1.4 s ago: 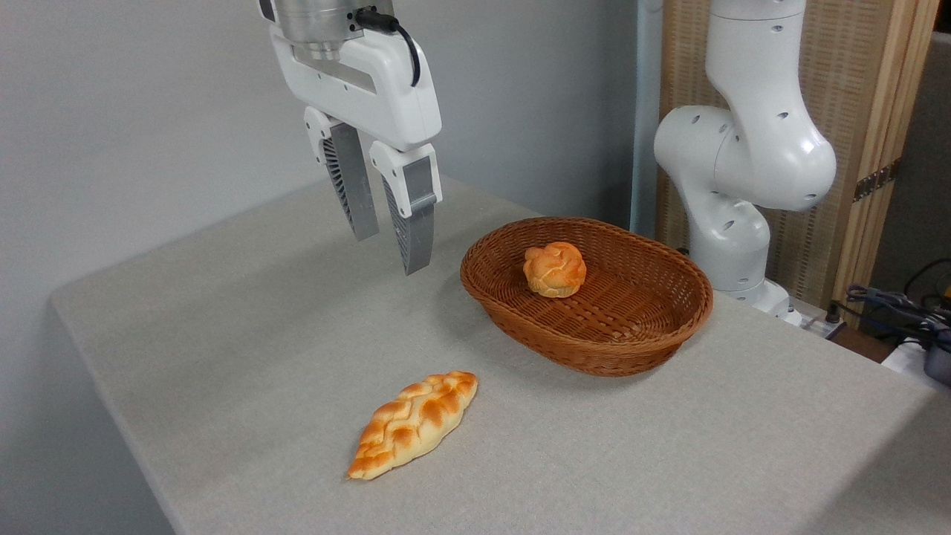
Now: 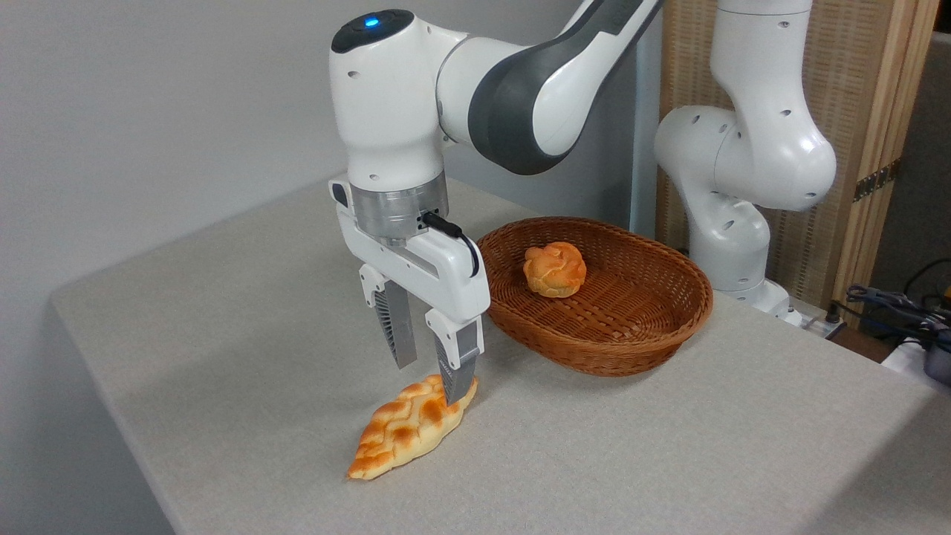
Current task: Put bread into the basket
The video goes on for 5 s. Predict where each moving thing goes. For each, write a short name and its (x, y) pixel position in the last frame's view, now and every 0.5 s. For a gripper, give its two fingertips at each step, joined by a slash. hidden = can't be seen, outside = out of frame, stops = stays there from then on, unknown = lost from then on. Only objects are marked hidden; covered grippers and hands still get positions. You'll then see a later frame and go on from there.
long braided bread: (415, 424) (415, 424) (415, 424) (415, 424) (415, 424) (409, 423) (419, 391) (526, 284) (574, 287) (581, 298) (587, 308)
robot gripper: (406, 363)/(456, 400) (411, 373)/(460, 408) (416, 384)/(464, 416) (416, 390)/(462, 423) (414, 394)/(457, 428) (414, 399)/(446, 423) (429, 366)/(453, 380) (533, 260)/(559, 273) (581, 272)/(606, 284) (579, 272)/(615, 295) (560, 259)/(606, 291)

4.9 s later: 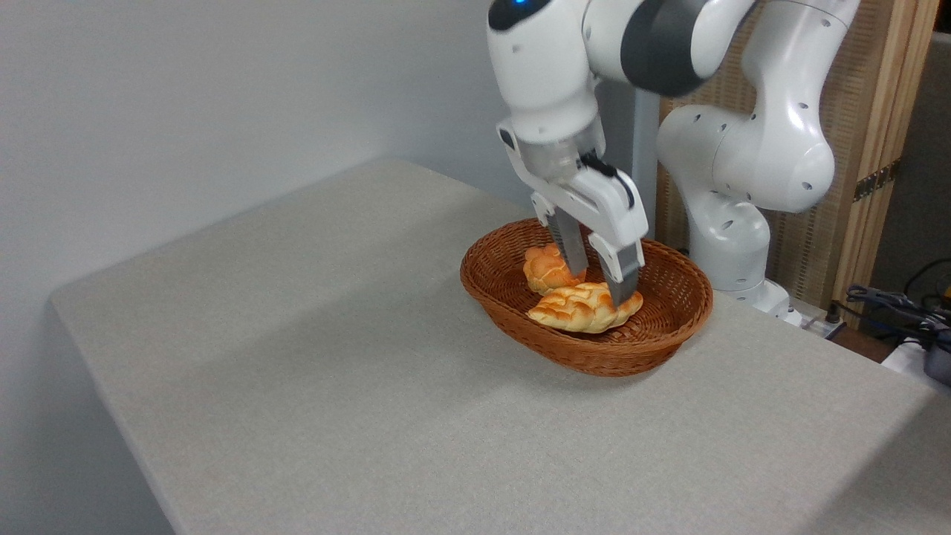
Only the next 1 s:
robot gripper: (578, 272)/(623, 303) (462, 239)/(510, 273) (387, 239)/(437, 273)

